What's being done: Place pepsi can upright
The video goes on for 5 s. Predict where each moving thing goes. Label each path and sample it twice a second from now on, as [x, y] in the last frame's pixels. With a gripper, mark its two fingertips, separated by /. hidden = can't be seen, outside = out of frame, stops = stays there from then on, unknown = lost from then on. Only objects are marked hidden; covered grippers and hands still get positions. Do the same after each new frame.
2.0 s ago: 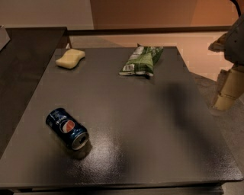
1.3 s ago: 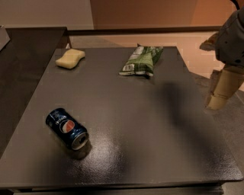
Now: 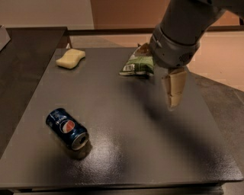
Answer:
robot gripper: [135, 54]/[171, 110] [110, 61]/[159, 108] [85, 72]/[144, 107] [66, 80]/[131, 107] [51, 84]/[120, 105] [41, 90]/[113, 101] [31, 96]/[106, 97] [20, 112]/[95, 99] [19, 129]/[94, 104] [21, 143]/[95, 109] [28, 155]/[98, 112]

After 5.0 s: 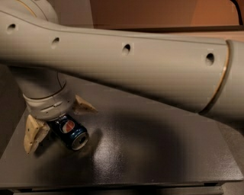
blue pepsi can: [67, 129] [67, 129] [67, 129] [69, 128] [69, 125] [66, 119] [64, 108] [64, 100] [64, 94] [65, 91] [65, 87]
robot gripper: [28, 155]/[98, 112] [35, 158]/[102, 115] [40, 158]/[102, 115] [55, 154]/[96, 124] [58, 147]/[89, 126] [54, 137]/[84, 123] [48, 120]/[82, 117] [46, 107]/[78, 114] [46, 99]/[75, 112] [46, 92]/[72, 110] [46, 86]/[69, 107]

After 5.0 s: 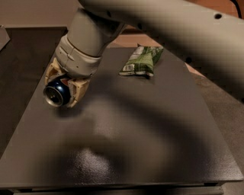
blue pepsi can: [65, 87] [67, 84] [70, 81] [71, 78] [72, 75] [71, 74] [72, 75] [71, 77] [71, 79] [65, 87] [58, 96]
robot gripper: [46, 86]/[69, 107] [50, 80]/[69, 105] [54, 74]/[70, 102] [54, 69]/[71, 98] [55, 65]/[72, 95] [56, 63]/[68, 93] [60, 59]/[63, 92] [61, 58]/[61, 91] [62, 58]/[60, 93] [57, 67]/[54, 101] [50, 75]/[47, 110]

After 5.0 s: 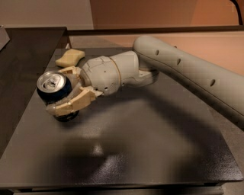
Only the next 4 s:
blue pepsi can: [58, 96] [57, 105] [59, 115] [62, 122] [64, 125] [65, 124] [66, 123] [67, 122] [72, 125]
robot gripper: [50, 75]/[47, 110] [49, 84]/[44, 118] [51, 94]/[44, 126] [54, 102]/[45, 132] [56, 106]/[46, 133] [57, 106]/[47, 132] [58, 104]/[48, 129] [59, 100]/[45, 137] [65, 92]/[42, 160]

